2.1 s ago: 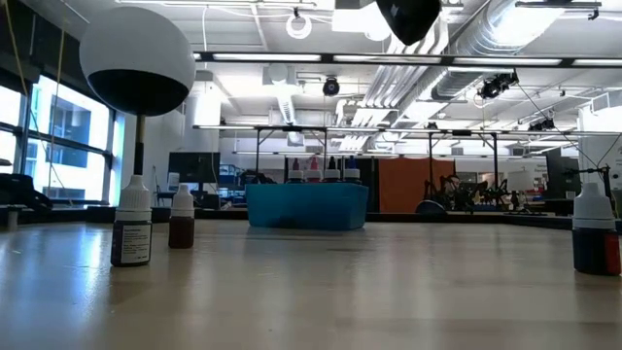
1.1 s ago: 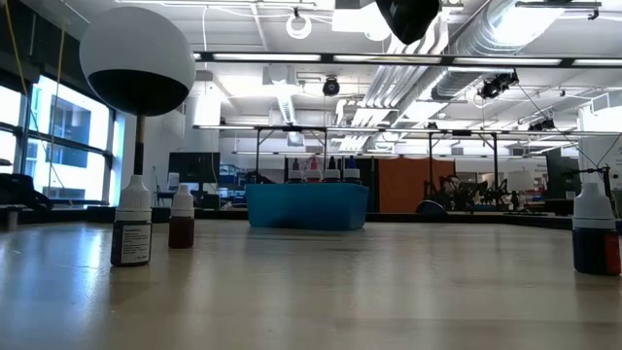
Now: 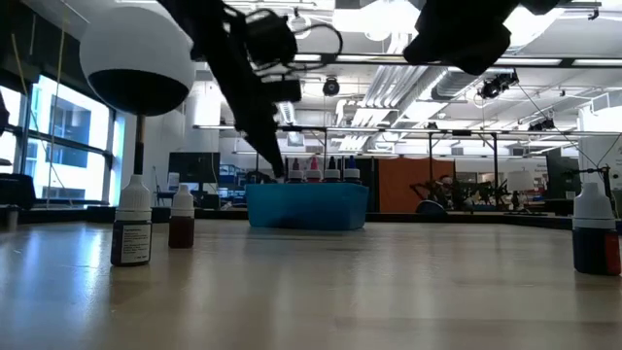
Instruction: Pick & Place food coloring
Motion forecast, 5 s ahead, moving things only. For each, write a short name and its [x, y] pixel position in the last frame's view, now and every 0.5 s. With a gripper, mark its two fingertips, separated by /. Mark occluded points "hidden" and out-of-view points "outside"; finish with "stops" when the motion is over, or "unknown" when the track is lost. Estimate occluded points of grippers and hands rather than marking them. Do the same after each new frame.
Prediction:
robot's left gripper: [281, 165]/[281, 166] [288, 187]/[290, 188] [271, 133]/[273, 131] [207, 33]/[198, 18] [144, 107]/[129, 93] [151, 110]/[138, 98] [171, 91]/[160, 75] [172, 89]/[161, 73] [171, 89]/[161, 73] [177, 87]/[168, 71] [179, 86]/[169, 70]
robot's right gripper: [417, 30]/[406, 53] [409, 31]/[400, 53] [390, 40]/[387, 56] [397, 101]/[400, 110] [387, 117]/[386, 115] [563, 179]/[553, 173] [598, 180]/[572, 171] [620, 210]/[599, 203] [614, 257]/[597, 250] [452, 153]/[451, 155] [293, 139]/[297, 138]

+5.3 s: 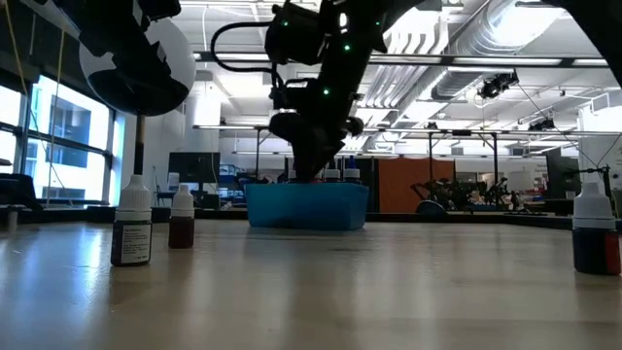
small dark red dropper bottle: [182, 218] [182, 218] [182, 218] [185, 202] [203, 122] hidden hidden hidden hidden hidden hidden
robot's left gripper: [176, 92]/[166, 77] [164, 106]/[154, 92] [130, 100]/[114, 81] [125, 97]/[108, 78] [123, 99]/[106, 80] [125, 99]/[109, 81] [129, 100]/[113, 83] outside outside outside outside
robot's right gripper: [301, 180]/[306, 179] [297, 188]/[305, 185] [197, 131]/[208, 139] [159, 214]/[177, 217] [189, 126]/[195, 129] [304, 173]/[310, 174] [297, 175]/[307, 176] [229, 82]/[238, 92] [234, 76]/[246, 87] [229, 61]/[241, 74] [229, 61]/[241, 75]

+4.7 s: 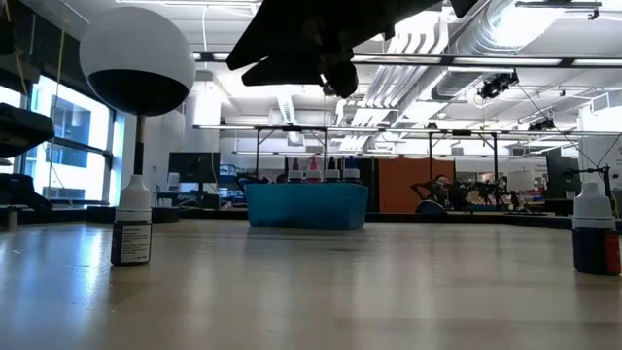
dark dropper bottle with white label: [132, 224] [132, 224] [132, 224] [132, 224] [132, 224] [131, 223] [125, 222] [136, 221] [145, 202] hidden hidden
dropper bottle with pink label: hidden hidden [184, 96] [268, 164] hidden hidden hidden hidden hidden hidden hidden
robot's left gripper: outside outside [243, 99]/[236, 99] [278, 162]/[278, 163] [277, 185]/[278, 187] [261, 153]/[264, 149] [219, 29]/[212, 13] [178, 31]/[167, 13] [181, 34]/[170, 17] [181, 36]/[171, 19] [184, 39]/[175, 24]
robot's right gripper: [229, 61]/[241, 74] [229, 59]/[241, 72] [351, 56]/[356, 67] [409, 48]/[413, 57] [408, 47]/[413, 56] [341, 38]/[347, 56] [159, 166]/[177, 179] [94, 234]/[119, 235] [140, 170]/[147, 173] [292, 169]/[297, 167] [269, 163]/[284, 160]

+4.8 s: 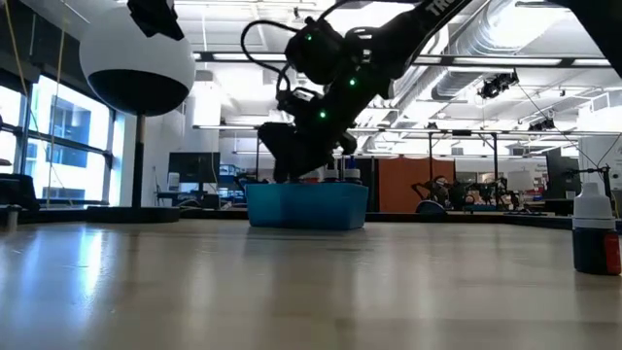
dark dropper bottle with red label: [595, 231] [595, 231] [595, 231] [595, 231] [592, 231] [535, 205] [404, 143] [338, 132] hidden hidden hidden
robot's left gripper: [183, 37]/[173, 21] [184, 48]/[176, 33] [199, 69]/[189, 50] [206, 61]/[199, 39] [210, 56]/[203, 33] [210, 55]/[204, 32] [211, 55]/[203, 33] [210, 57]/[201, 37] [205, 64]/[195, 44] [206, 70]/[197, 51] [208, 69]/[199, 50]
robot's right gripper: [275, 177]/[288, 175] [298, 43]/[306, 54] [468, 12]/[445, 44] [537, 163]/[508, 176] [549, 193]/[517, 204] [516, 231]/[499, 233] [353, 100]/[353, 104] [318, 130]/[322, 131] [312, 137]/[322, 139] [296, 37]/[303, 48] outside

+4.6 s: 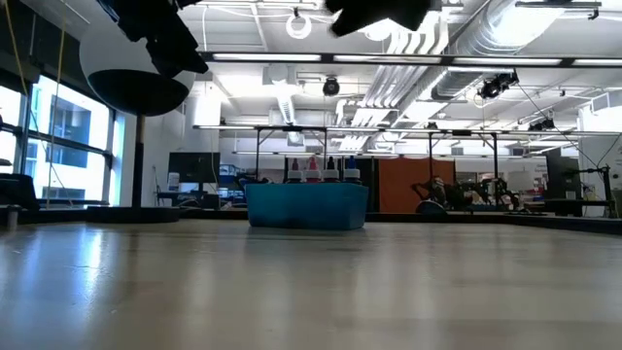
dark green dropper bottle: hidden hidden hidden hidden hidden hidden [447, 142] [331, 155] hidden hidden hidden
robot's right gripper: [322, 12]/[328, 30] outside outside outside outside outside [369, 148]/[378, 151] [320, 171]/[326, 172] [332, 193]/[339, 193] [312, 176]/[322, 177] [320, 53]/[325, 71]

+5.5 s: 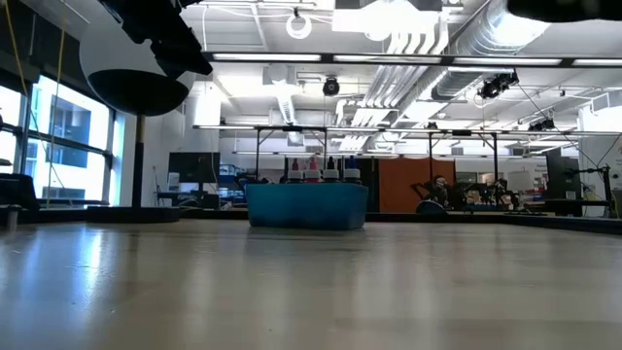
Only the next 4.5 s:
dark blue dropper bottle: hidden hidden hidden hidden [412, 182] [330, 148] hidden hidden hidden hidden
robot's left gripper: [210, 71]/[201, 54] [217, 64]/[209, 45] [220, 62]/[212, 42] [219, 62]/[212, 43] [219, 62]/[212, 43] [218, 64]/[209, 47] [212, 71]/[203, 54] stops
robot's right gripper: outside/[618, 4] outside outside outside [383, 215]/[388, 216] [318, 141]/[323, 142] [339, 171]/[343, 172] [345, 190]/[348, 190] [345, 191]/[349, 190] [340, 174]/[343, 175]

